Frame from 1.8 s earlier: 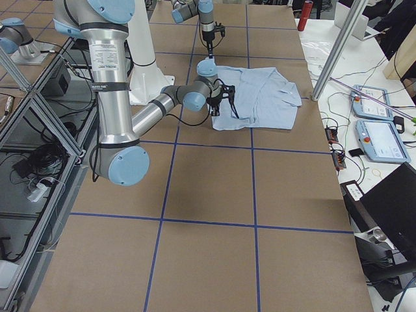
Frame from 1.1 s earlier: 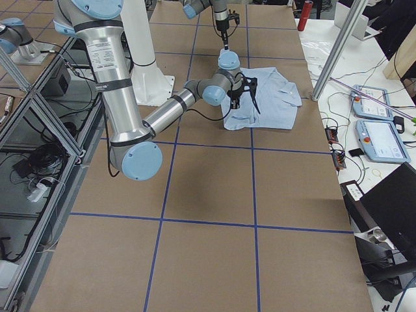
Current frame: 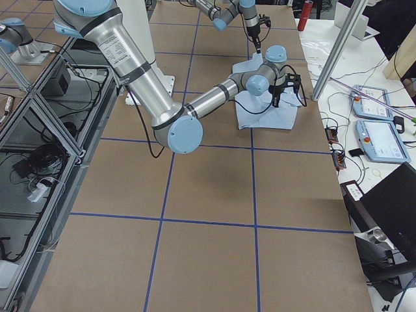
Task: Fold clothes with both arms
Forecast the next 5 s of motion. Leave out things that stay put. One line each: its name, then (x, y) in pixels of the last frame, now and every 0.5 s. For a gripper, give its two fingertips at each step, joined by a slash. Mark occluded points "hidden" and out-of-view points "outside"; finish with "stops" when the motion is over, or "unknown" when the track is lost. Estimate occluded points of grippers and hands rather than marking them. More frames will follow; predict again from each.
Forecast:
robot's left gripper: (260, 53)/(260, 53) (268, 55)/(268, 55) (271, 56)/(271, 56) (272, 56)/(272, 57) (270, 52)/(274, 57) (268, 48)/(272, 53) (264, 45)/(268, 50) stops
robot's right gripper: (279, 107)/(279, 107) (288, 107)/(288, 107) (292, 108)/(292, 108) (293, 109)/(293, 109) (292, 108)/(292, 113) (276, 106)/(276, 118) (254, 118)/(254, 131) (247, 121)/(247, 132) (247, 124)/(247, 129) (251, 125)/(251, 128) (251, 125)/(251, 129)

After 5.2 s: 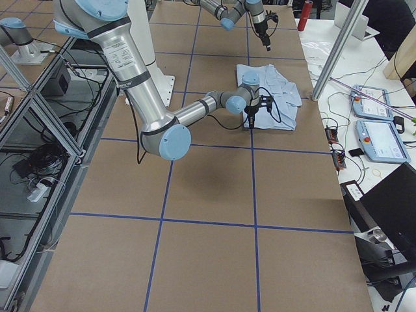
light blue shirt: (268, 98) (268, 98) (268, 98) (268, 98) (268, 98) (260, 107) (240, 116) (219, 123) (202, 125) stops
robot's left gripper: (264, 45)/(268, 50) (264, 45)/(268, 50) (264, 45)/(268, 50) (264, 45)/(268, 50) (265, 45)/(268, 50) (264, 43)/(268, 48) (264, 43)/(268, 48) (263, 44)/(267, 49) (262, 45)/(266, 50) (249, 56)/(252, 61) (225, 71)/(228, 76)
robot's right gripper: (251, 124)/(251, 128) (248, 123)/(248, 128) (249, 124)/(249, 128) (249, 125)/(249, 127) (248, 125)/(248, 125) (232, 130)/(232, 130) (200, 131)/(200, 131) (161, 115)/(161, 115) (153, 108)/(153, 113) (187, 92)/(187, 107) (207, 92)/(205, 108)

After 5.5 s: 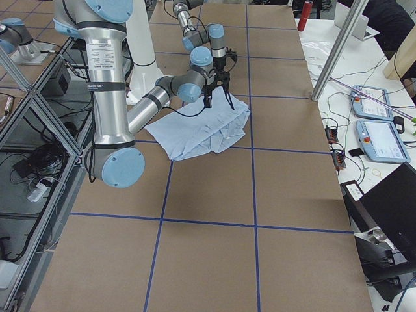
light blue shirt: (202, 125) (202, 125) (202, 125) (203, 123) (210, 117) (217, 111) (226, 105) (237, 101) stops
robot's left gripper: (221, 80)/(224, 86) (220, 84)/(223, 89) (218, 85)/(221, 90) (219, 88)/(220, 89) (224, 83)/(224, 83) (243, 72)/(243, 72) (263, 73)/(263, 73) (277, 80)/(277, 80) (279, 77)/(280, 80) (271, 63)/(273, 68) (256, 49)/(257, 53)
robot's right gripper: (211, 91)/(210, 107) (212, 91)/(210, 107) (212, 92)/(210, 107) (212, 93)/(210, 109) (213, 94)/(211, 109) (215, 94)/(214, 109) (218, 94)/(216, 110) (218, 95)/(217, 110) (220, 95)/(219, 110) (219, 93)/(218, 107) (212, 91)/(213, 102)

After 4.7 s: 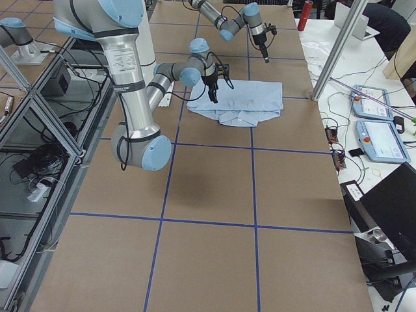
robot's left gripper: (266, 58)/(268, 63) (252, 46)/(252, 50) (250, 45)/(250, 50) (250, 46)/(250, 51) (249, 47)/(250, 52) (250, 47)/(250, 52) (249, 49)/(249, 53) stops
robot's right gripper: (217, 90)/(216, 103) (209, 95)/(210, 105) (202, 98)/(204, 107) (197, 100)/(200, 108) (197, 102)/(200, 110) (200, 105)/(203, 112) (202, 113)/(205, 121) (198, 121)/(200, 129) (210, 105)/(212, 114) (224, 102)/(228, 109) (226, 103)/(230, 110)

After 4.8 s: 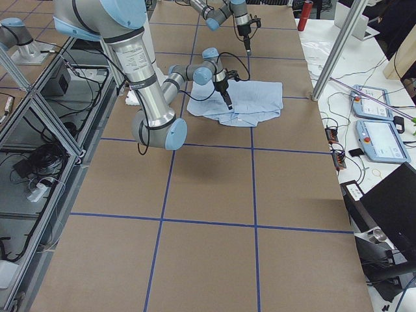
robot's left gripper: (249, 51)/(249, 55) (249, 51)/(249, 55) (249, 51)/(249, 55) (249, 51)/(249, 55) (249, 52)/(249, 56) (245, 54)/(246, 58) (224, 62)/(225, 66) (202, 72)/(204, 77) (197, 75)/(199, 81) stops
robot's right gripper: (226, 102)/(230, 109) (223, 105)/(228, 113) (221, 109)/(225, 116) (225, 114)/(229, 122) (230, 126)/(236, 134) (231, 112)/(237, 122) (222, 100)/(225, 112) (215, 96)/(217, 108) (211, 95)/(212, 107) stops

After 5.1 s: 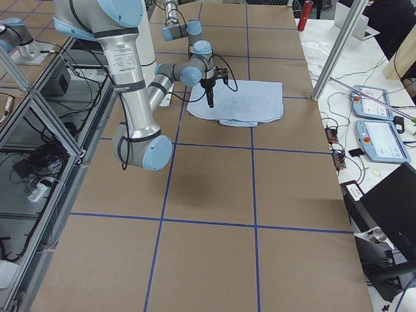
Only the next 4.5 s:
robot's right gripper: (211, 95)/(212, 107) (211, 95)/(212, 107) (211, 95)/(212, 107) (211, 96)/(212, 108) (211, 97)/(212, 108) (209, 96)/(209, 108) (199, 94)/(196, 105) (198, 95)/(190, 105) (197, 99)/(187, 107) (194, 101)/(183, 109)

